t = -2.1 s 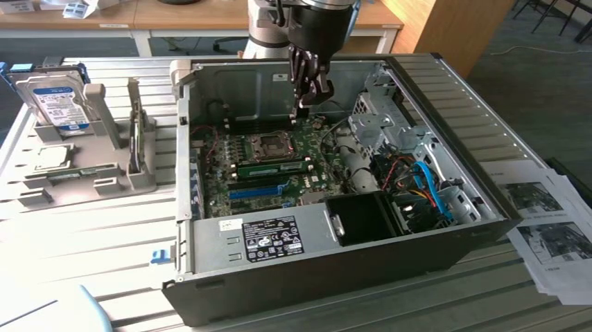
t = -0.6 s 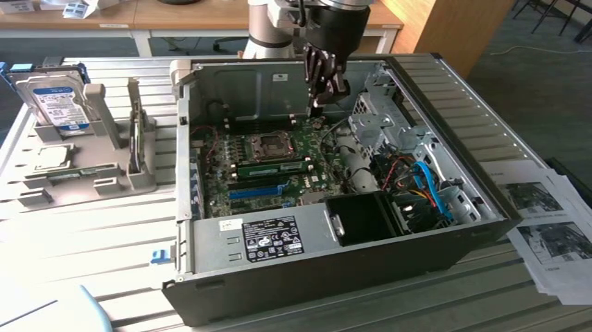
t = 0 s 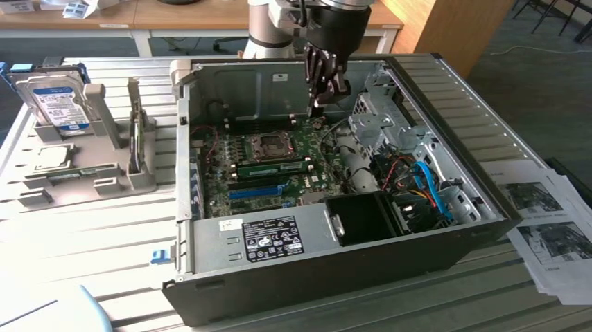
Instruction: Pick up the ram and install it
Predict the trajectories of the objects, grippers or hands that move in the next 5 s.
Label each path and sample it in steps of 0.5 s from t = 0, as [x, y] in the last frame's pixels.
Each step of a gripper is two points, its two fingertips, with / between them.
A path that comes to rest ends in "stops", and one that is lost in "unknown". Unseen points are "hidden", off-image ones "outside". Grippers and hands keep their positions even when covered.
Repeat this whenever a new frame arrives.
black robot gripper: [310, 117]/[314, 116] [310, 118]/[314, 117] [310, 119]/[314, 118] [310, 121]/[314, 120] [309, 123]/[314, 123] [309, 126]/[314, 125] [309, 128]/[314, 127] [308, 130]/[313, 129] [308, 133]/[313, 132] stops

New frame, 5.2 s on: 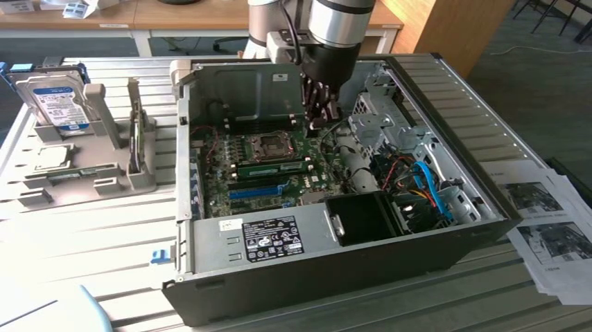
black robot gripper: [307, 137]/[312, 136] [307, 139]/[312, 138] [307, 141]/[312, 140] [307, 143]/[312, 142] [307, 144]/[312, 143] [307, 146]/[311, 145] [306, 147]/[311, 146] [306, 148]/[311, 148] [306, 150]/[311, 149] stops

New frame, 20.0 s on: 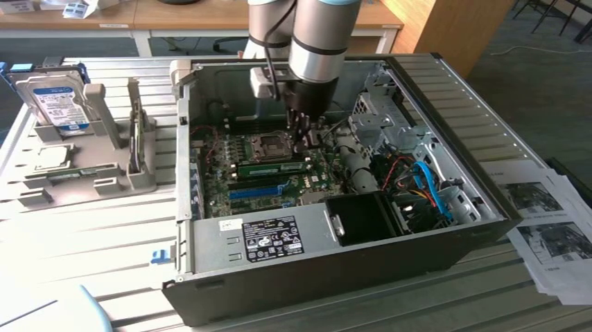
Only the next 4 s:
black robot gripper: [294, 159]/[299, 158] [286, 160]/[290, 159] [277, 160]/[282, 160] [269, 161]/[273, 160] [260, 162]/[265, 161] [256, 163]/[261, 162] stops

